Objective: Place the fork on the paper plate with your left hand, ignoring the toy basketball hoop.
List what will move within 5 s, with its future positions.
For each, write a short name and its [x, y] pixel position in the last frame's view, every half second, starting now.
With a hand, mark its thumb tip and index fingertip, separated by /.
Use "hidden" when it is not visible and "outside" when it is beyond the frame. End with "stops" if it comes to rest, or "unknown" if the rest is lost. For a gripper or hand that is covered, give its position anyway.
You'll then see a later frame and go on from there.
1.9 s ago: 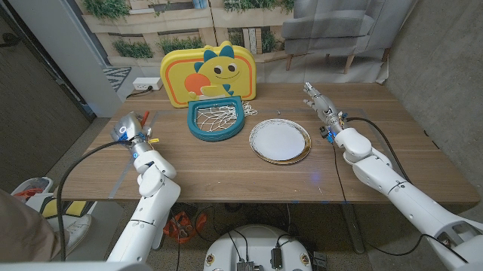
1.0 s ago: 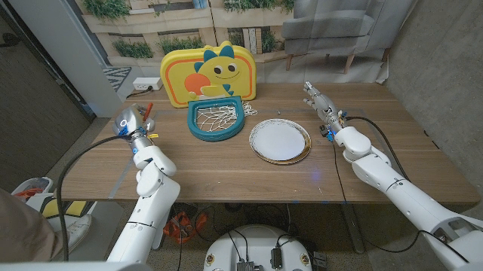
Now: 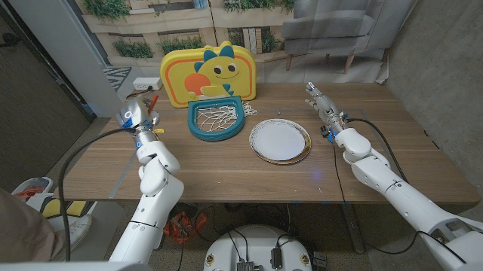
fork with red handle: [148, 114] [153, 111] [157, 109] [164, 107] [172, 106] [179, 105] [184, 104] [190, 103] [197, 104] [205, 104] [211, 104]
left robot hand: [152, 112]/[150, 103] [157, 110]/[155, 101] [161, 107]/[160, 98] [168, 105]/[167, 96] [176, 105]/[177, 96] [182, 104]/[184, 95] [188, 104]/[190, 95] [195, 103]/[197, 94] [202, 104]/[205, 95] [209, 104]/[212, 96] [214, 105]/[219, 96]

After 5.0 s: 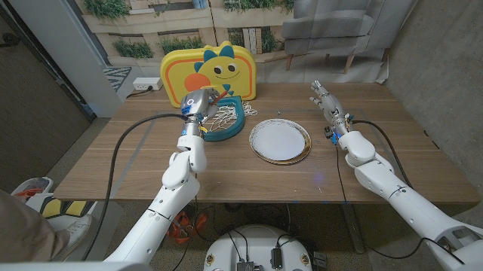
fork with red handle: [211, 104] [215, 104] [220, 103] [226, 103] [232, 104] [237, 105] [243, 105] [248, 107] [251, 108] [254, 110] [257, 112]
left robot hand: [214, 105]/[219, 96] [219, 105]/[224, 96] [224, 104]/[228, 96] [230, 104]/[234, 96] [236, 105]/[241, 98] [241, 106]/[247, 98] [246, 107]/[252, 98] [251, 108]/[258, 100] [255, 110]/[262, 101] [258, 111]/[265, 103] [260, 114]/[268, 106]
right robot hand: [310, 98]/[311, 87] [309, 98]/[311, 87] [309, 99]/[310, 88] [309, 99]/[310, 88] [309, 99]/[311, 89] [311, 99]/[312, 89] [313, 99]/[314, 89] [315, 100]/[317, 89] [317, 100]/[319, 90] stops

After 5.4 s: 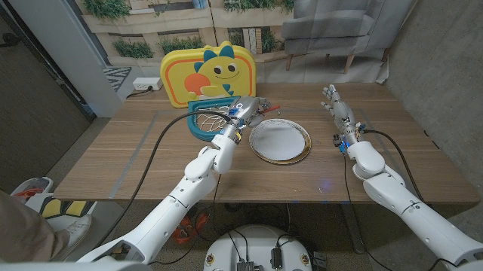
fork with red handle: [259, 113] [262, 115] [266, 117] [269, 120] [272, 123] [272, 127] [273, 130] [273, 133] [273, 135] stops
left robot hand: [263, 115]/[270, 108] [266, 117]/[273, 110] [270, 119]/[276, 112] [273, 122]/[280, 115] [276, 126]/[283, 119] [276, 129]/[284, 123] [277, 132]/[284, 126] [277, 135]/[284, 130] [277, 137]/[284, 133] stops

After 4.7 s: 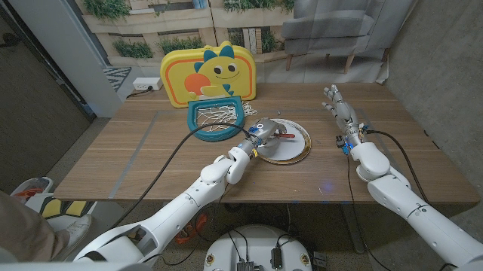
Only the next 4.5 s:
left robot hand: [277, 139]/[285, 134] [278, 140]/[286, 134] [278, 140]/[285, 134] [278, 139]/[284, 133] [282, 136]/[283, 132] [284, 132]/[281, 129] [284, 129]/[280, 126] [282, 125]/[279, 122] [281, 122]/[280, 118] [279, 119]/[280, 114]
right robot hand: [322, 104]/[324, 93] [322, 104]/[324, 93] [321, 104]/[323, 93] [320, 104]/[321, 93] [319, 104]/[320, 93] [318, 104]/[320, 94] [318, 105]/[319, 94] [316, 104]/[317, 93] [314, 103]/[315, 92] [312, 102]/[312, 91]

